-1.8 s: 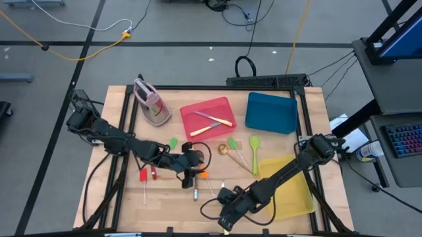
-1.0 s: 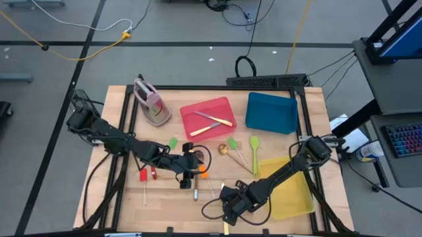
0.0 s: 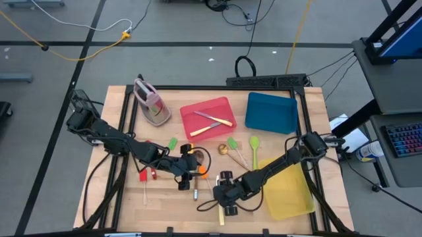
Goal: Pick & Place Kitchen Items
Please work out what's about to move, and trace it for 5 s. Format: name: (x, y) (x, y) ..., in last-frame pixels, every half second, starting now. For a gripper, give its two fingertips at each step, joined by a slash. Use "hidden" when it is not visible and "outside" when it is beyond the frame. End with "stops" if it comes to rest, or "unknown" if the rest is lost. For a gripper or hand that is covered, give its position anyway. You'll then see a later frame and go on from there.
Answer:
knife with cream handle: (220, 200) (225, 195) (231, 190) (233, 188) (234, 188) (235, 188) (238, 187) (241, 186) (243, 185) (241, 177) (239, 170)
robot's right gripper: (224, 195)/(223, 188) (231, 186)/(231, 179) (233, 184)/(234, 178) (237, 192)/(239, 187) (226, 192)/(229, 187) (228, 193)/(230, 187) (237, 190)/(239, 185) (241, 186)/(244, 182) (243, 186)/(245, 182) (243, 184)/(244, 183) (233, 183)/(234, 182)

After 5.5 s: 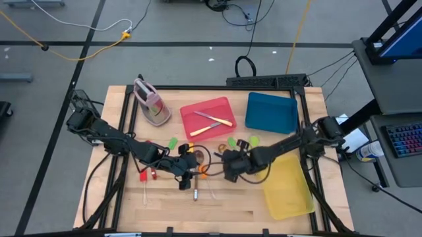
knife with cream handle: (237, 162) (221, 133) (208, 115) (212, 116) (216, 118) (220, 118) (216, 122) stops
robot's right gripper: (228, 159)/(228, 158) (214, 131)/(215, 129) (206, 112)/(206, 111) (210, 114)/(210, 112) (214, 116)/(214, 115) (219, 118)/(219, 117) (217, 120)/(218, 117) (214, 122)/(217, 116) (207, 127)/(209, 121) (208, 142)/(208, 134) (219, 155)/(219, 147)

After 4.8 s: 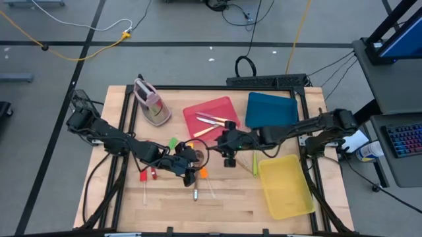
red spoon: (151, 159) (151, 159) (151, 159) (151, 159) (151, 159) (151, 159) (151, 159) (153, 158) (160, 154) (181, 152) (205, 150)
robot's left gripper: (199, 161)/(201, 168) (192, 159)/(195, 166) (190, 158)/(194, 164) (175, 161)/(181, 165) (149, 158)/(156, 160) (142, 157)/(149, 158) (144, 157)/(150, 158) (153, 155)/(154, 156) (158, 154)/(159, 154) (179, 149)/(180, 150) (212, 149)/(212, 151)
robot's right gripper: (215, 149)/(215, 141) (222, 163)/(222, 155) stops

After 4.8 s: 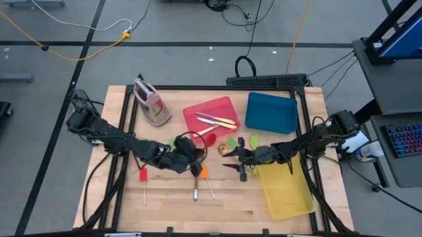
red spoon: (200, 151) (213, 148) (215, 151) (216, 151) (216, 150) (216, 151) (217, 149) (217, 147) (219, 141) (224, 138) (227, 138)
robot's left gripper: (204, 151)/(205, 151) (215, 147)/(215, 149) (219, 150)/(219, 152) (219, 150)/(219, 151) (219, 149)/(219, 151) (218, 150)/(219, 152) (218, 150)/(218, 152) (218, 148)/(218, 150) (219, 142)/(220, 143) (223, 140)/(224, 141) (224, 139)/(225, 140)
robot's right gripper: (222, 164)/(222, 157) (222, 169)/(220, 162) (218, 160)/(217, 152) (215, 157)/(214, 149) (214, 153)/(214, 149) (214, 153)/(214, 151) (216, 151)/(216, 149) (219, 150)/(219, 149) (218, 147)/(218, 145) (218, 146)/(218, 143) (218, 144)/(218, 142)

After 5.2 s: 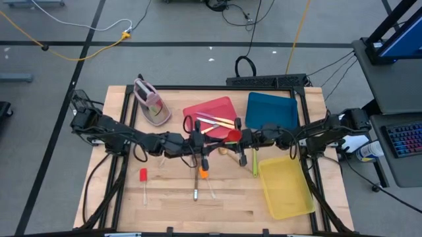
red spoon: (228, 139) (245, 126) (262, 113) (272, 108) (271, 112) (268, 116) stops
robot's left gripper: (224, 140)/(224, 142) (219, 137)/(221, 143) (219, 137)/(221, 143) (219, 137)/(221, 143) (218, 137)/(221, 143) (218, 139)/(220, 145) (218, 140)/(220, 145) (216, 140)/(218, 146) (217, 139)/(219, 145) (217, 137)/(219, 143) (218, 133)/(220, 139)
robot's right gripper: (218, 144)/(218, 143) (227, 133)/(228, 131) (259, 106)/(260, 104) (275, 110)/(276, 109) (272, 115)/(273, 114) (270, 115)/(273, 111) (264, 110)/(268, 107) (252, 121)/(253, 118) (245, 128)/(247, 124) (245, 149)/(247, 146) (252, 154)/(257, 150)

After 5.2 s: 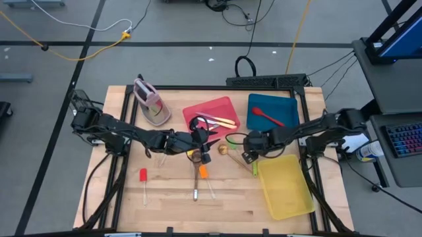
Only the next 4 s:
green spoon: (255, 155) (256, 155) (257, 154) (255, 147) (255, 137) (263, 128) (272, 120) (272, 119) (268, 121)
robot's right gripper: (251, 154)/(257, 150) (253, 153)/(259, 149) (256, 150)/(257, 149) (247, 146)/(248, 146) (250, 124)/(251, 123) (267, 108)/(268, 107) (273, 115)/(274, 114) (268, 116)/(270, 114) (254, 114)/(259, 109)

